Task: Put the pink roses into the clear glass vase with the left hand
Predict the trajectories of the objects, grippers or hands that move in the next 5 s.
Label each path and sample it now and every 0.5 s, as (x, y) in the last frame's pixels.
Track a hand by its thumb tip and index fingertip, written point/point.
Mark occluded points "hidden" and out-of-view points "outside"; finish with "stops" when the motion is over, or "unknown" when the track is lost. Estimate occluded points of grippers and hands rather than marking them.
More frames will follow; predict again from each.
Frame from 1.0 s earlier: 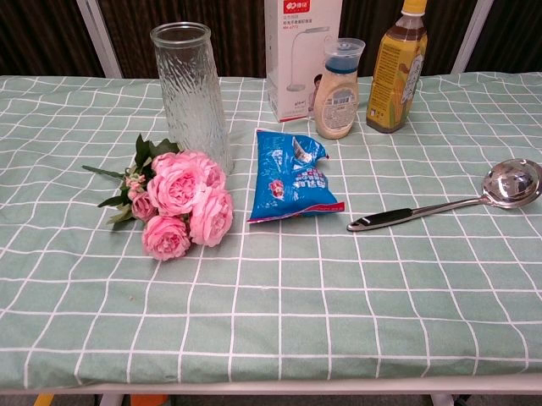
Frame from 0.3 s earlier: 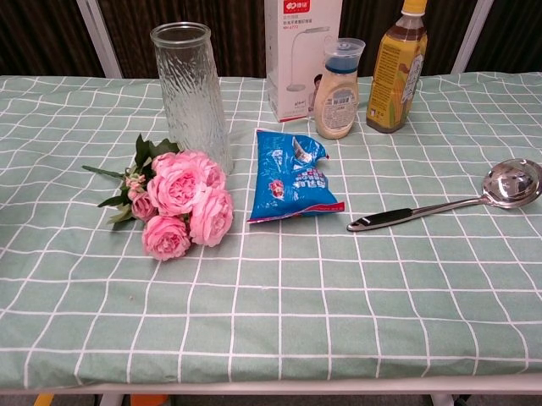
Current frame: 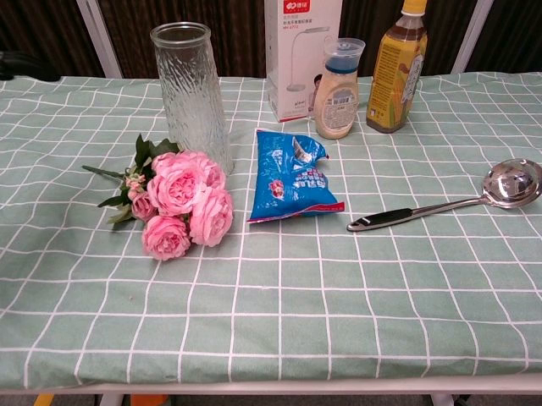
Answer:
pink rose bouquet: (171, 198) (171, 198) (171, 198) (171, 198) (171, 200) (160, 202) (121, 203) (55, 123) hidden hidden hidden
left robot hand: (0, 173)/(60, 78) (97, 220)/(164, 118) (138, 246)/(212, 156) (150, 248)/(226, 169) (154, 253)/(232, 185) (148, 252)/(222, 190) (126, 246)/(183, 190) (63, 166)/(108, 110) outside outside outside

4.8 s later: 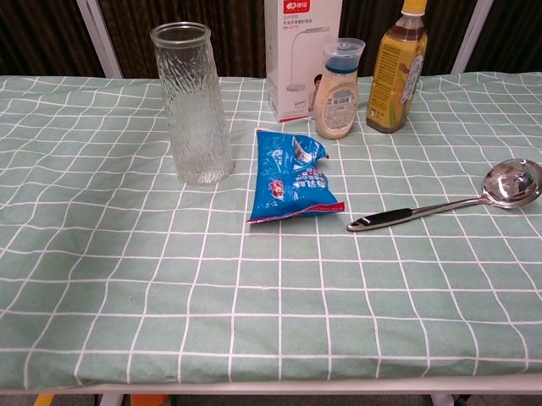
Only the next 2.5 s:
pink rose bouquet: hidden (189, 3) (182, 8) (181, 16) stops

